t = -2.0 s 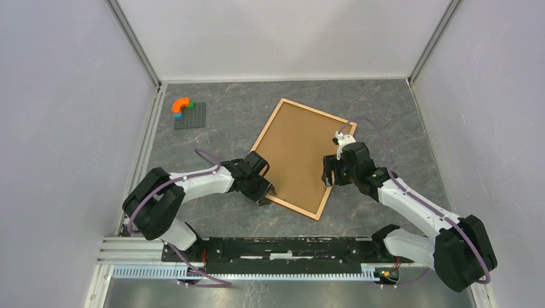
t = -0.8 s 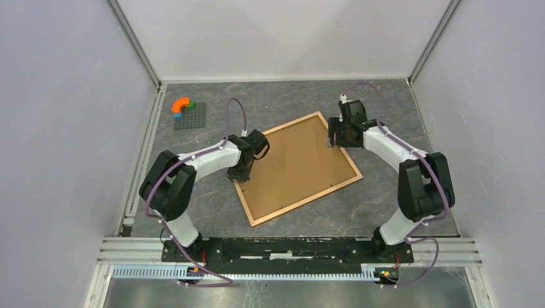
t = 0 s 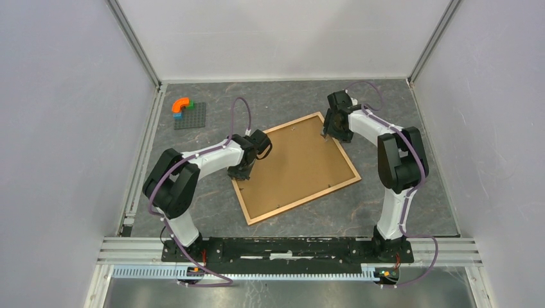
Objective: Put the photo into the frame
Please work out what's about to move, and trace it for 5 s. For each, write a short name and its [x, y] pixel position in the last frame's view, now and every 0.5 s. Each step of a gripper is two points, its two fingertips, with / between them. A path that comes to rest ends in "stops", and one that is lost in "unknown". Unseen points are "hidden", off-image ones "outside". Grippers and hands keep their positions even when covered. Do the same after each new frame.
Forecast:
wooden picture frame: [289, 163] [289, 163] [289, 163] [288, 163] [286, 165] [283, 168] [281, 172] [281, 172] [285, 171] [291, 165] [285, 160]
robot's left gripper: [233, 177]/[235, 178] [234, 177]/[235, 177] [235, 177]/[235, 177] [235, 176]/[235, 176] [234, 175]/[234, 175] [246, 153]/[246, 153] [240, 160]/[257, 160] [251, 224]/[267, 208] [272, 219]/[277, 208] [269, 205]/[274, 198] [244, 183]/[251, 181]
robot's right gripper: [327, 136]/[342, 141] [328, 139]/[341, 142] [331, 139]/[339, 140] [335, 138]/[336, 137] [331, 155]/[344, 153] [333, 183]/[342, 182] [334, 178]/[347, 176] [330, 176]/[342, 173] [330, 173]/[343, 170] [332, 174]/[345, 172] [330, 153]/[345, 149]

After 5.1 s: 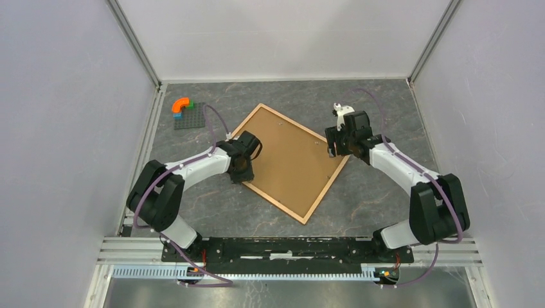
wooden picture frame: [284, 159] [281, 164] [281, 165] [281, 165] [281, 165] [280, 166] [280, 166] [281, 166] [281, 166] [283, 169] [285, 172]
robot's left gripper: [242, 182]/[249, 181] [237, 181]/[243, 182] [237, 180]/[242, 181] [237, 180]/[242, 181] [238, 180]/[241, 180] [239, 180]/[241, 180] [248, 172]/[248, 172] [236, 172]/[253, 170] [235, 200]/[248, 190] [247, 192]/[251, 188] [242, 181]/[245, 180]
robot's right gripper: [329, 150]/[345, 146] [322, 151]/[336, 147] [319, 156]/[331, 151] [319, 152]/[328, 149] [322, 150]/[326, 149] [318, 153]/[328, 151] [322, 173]/[333, 171] [327, 175]/[340, 173] [322, 160]/[336, 157] [322, 161]/[335, 159] [320, 152]/[335, 148]

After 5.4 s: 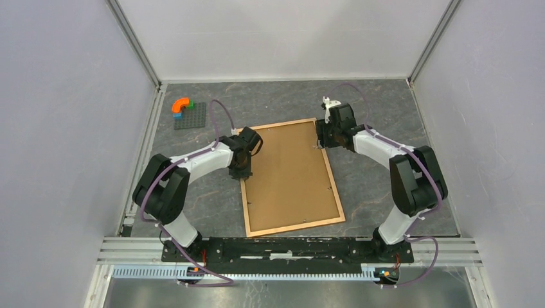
wooden picture frame: [286, 174] [286, 174] [286, 174] [286, 174] [286, 172] [285, 169] [285, 169] [288, 170] [289, 167] [289, 164] [286, 155]
robot's left gripper: [241, 179]/[244, 179] [241, 178]/[244, 178] [241, 178]/[244, 178] [242, 179]/[244, 179] [241, 174]/[244, 174] [225, 162]/[246, 160] [247, 176]/[269, 178] [279, 196]/[299, 206] [308, 211]/[326, 231] [311, 203]/[319, 223] [308, 200]/[309, 205]
robot's right gripper: [318, 143]/[331, 141] [315, 146]/[325, 144] [317, 145]/[324, 144] [319, 144]/[323, 144] [319, 145]/[335, 141] [329, 168]/[344, 165] [326, 169]/[336, 167] [328, 169]/[332, 168] [334, 168]/[334, 168] [332, 167]/[332, 167] [326, 156]/[330, 157]

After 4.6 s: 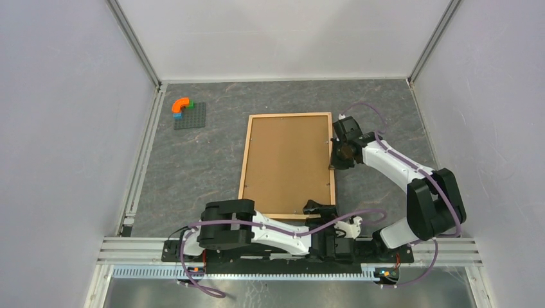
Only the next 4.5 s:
wooden picture frame: [289, 163] [285, 150] [283, 120] [280, 114] [286, 124] [291, 135] [290, 140] [287, 143] [285, 148] [285, 148]
robot's left gripper: [311, 201]/[317, 217] [307, 196]/[309, 200] [299, 166]/[305, 170] [268, 134]/[275, 136] [264, 141]/[267, 139] [262, 168]/[264, 165] [260, 178]/[260, 174] [258, 185]/[259, 180] [249, 203]/[253, 183] [231, 138]/[246, 130]
robot's right gripper: [332, 167]/[332, 167] [325, 148]/[335, 148] [358, 99]/[376, 100] [362, 106]/[380, 107] [361, 109]/[379, 111] [358, 114]/[376, 116] [356, 116]/[376, 118] [357, 118]/[376, 119] [359, 123]/[379, 124] [364, 134]/[393, 129]

